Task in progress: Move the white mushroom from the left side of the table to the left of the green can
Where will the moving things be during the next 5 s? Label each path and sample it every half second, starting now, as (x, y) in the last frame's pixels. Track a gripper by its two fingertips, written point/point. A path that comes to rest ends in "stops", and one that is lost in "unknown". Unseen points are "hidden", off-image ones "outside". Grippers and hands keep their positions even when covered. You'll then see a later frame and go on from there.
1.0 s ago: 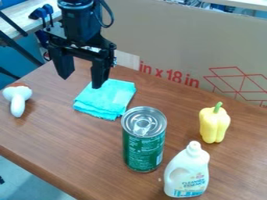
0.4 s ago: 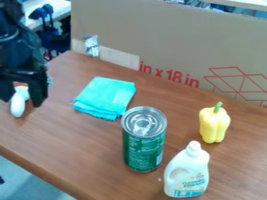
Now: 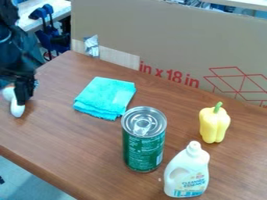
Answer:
white mushroom with brown cap: (17, 98) (17, 98) (17, 98) (17, 98) (17, 98) (17, 98) (18, 98) (29, 89) (52, 106) (83, 122) (91, 133)
black robot gripper: (0, 100)/(21, 104) (0, 101)/(5, 106) (0, 108)/(0, 113) (0, 103)/(10, 108) (0, 98)/(20, 102) (2, 107)/(25, 110) (9, 114)/(29, 114) (20, 101)/(35, 103) (43, 117)/(58, 119) (72, 133)/(86, 136) (81, 144)/(94, 149)

